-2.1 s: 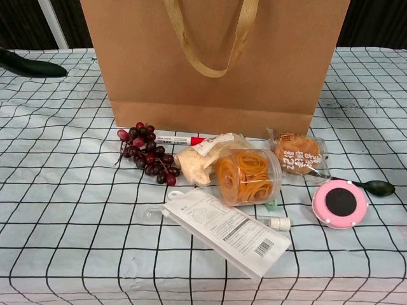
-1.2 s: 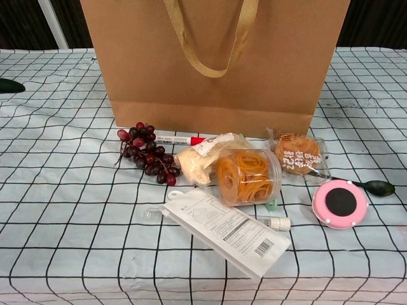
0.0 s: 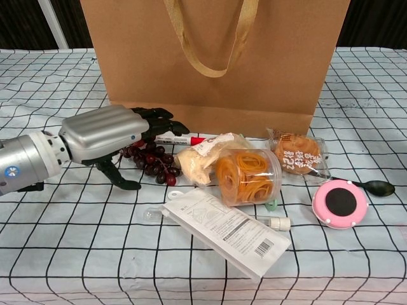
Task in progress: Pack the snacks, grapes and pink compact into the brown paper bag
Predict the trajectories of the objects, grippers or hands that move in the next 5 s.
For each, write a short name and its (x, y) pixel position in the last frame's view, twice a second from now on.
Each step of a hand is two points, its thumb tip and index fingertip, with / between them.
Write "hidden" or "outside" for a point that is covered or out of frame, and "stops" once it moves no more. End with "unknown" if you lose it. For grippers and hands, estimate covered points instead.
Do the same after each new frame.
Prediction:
bunch of dark red grapes: (148, 153) (148, 152) (145, 149) (136, 144) (123, 120) (118, 95) hidden hidden hidden hidden hidden
left robot hand: (139, 186)/(188, 132) (151, 171)/(190, 135) (146, 165)/(177, 139) (138, 159)/(160, 143) (126, 138)/(155, 122) (114, 113)/(154, 95) outside outside outside outside (34, 105)/(82, 34)

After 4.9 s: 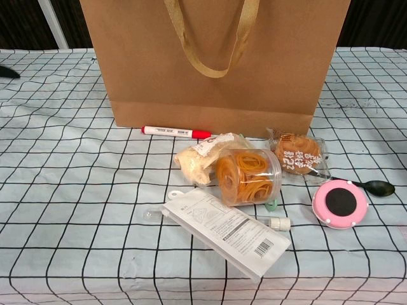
clear bag of pale snacks: (210, 158) (210, 158) (210, 158) (210, 158) (207, 154) (191, 138) (183, 123) hidden hidden hidden hidden
clear jar of orange rubber bands: (248, 177) (248, 177) (248, 177) (248, 176) (245, 174) (240, 170) stops
left robot hand: (18, 76)/(64, 0) (101, 172)/(151, 113) (176, 188)/(223, 134) (201, 186)/(242, 137) (204, 179)/(237, 141) (189, 154)/(217, 126) (180, 141)/(209, 111) outside outside outside outside

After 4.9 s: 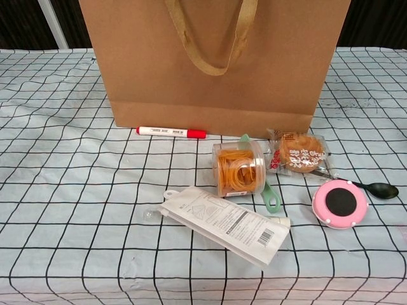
clear jar of orange rubber bands: (239, 168) (239, 168) (239, 168) (239, 168) (239, 168) (239, 168) (239, 168) (237, 156) (265, 103) hidden hidden
flat white packet with barcode: (226, 224) (226, 224) (226, 224) (226, 224) (226, 224) (226, 224) (226, 224) (225, 212) stops
left robot hand: outside outside (145, 170)/(234, 114) (175, 173)/(258, 124) (205, 173)/(276, 131) (209, 178)/(275, 142) (215, 183)/(273, 154) (215, 170)/(263, 144) (235, 125)/(300, 88) outside outside

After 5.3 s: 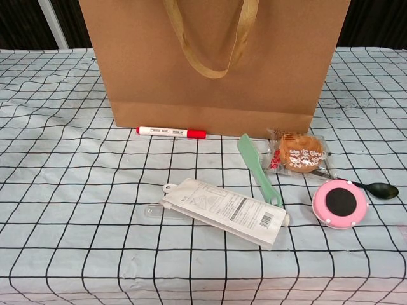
round pink compact: (340, 204) (340, 204) (340, 204) (340, 204) (340, 204) (340, 204) (339, 204) (337, 202) (352, 155) (390, 66) hidden
right robot hand: outside outside outside outside outside (384, 217)/(315, 153) (363, 238)/(299, 179) (343, 230)/(297, 184) (352, 184)/(321, 144) (381, 97)/(357, 50) outside

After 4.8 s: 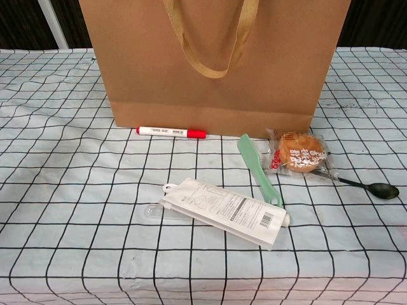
bun in clear wrapper: (299, 153) (299, 153) (299, 153) (299, 153) (299, 153) (299, 153) (299, 153) (299, 153) (298, 154) (296, 156) (296, 142)
right robot hand: outside outside outside outside outside outside outside (336, 174)/(313, 109) (314, 179)/(295, 121) (299, 177)/(284, 132) (295, 155)/(290, 119)

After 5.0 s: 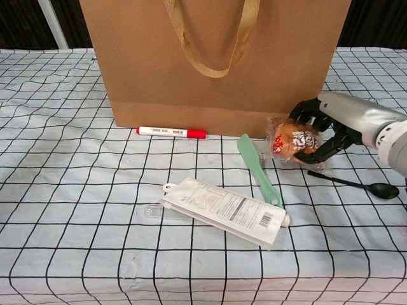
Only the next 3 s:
bun in clear wrapper: (296, 142) (403, 16) hidden hidden hidden hidden hidden

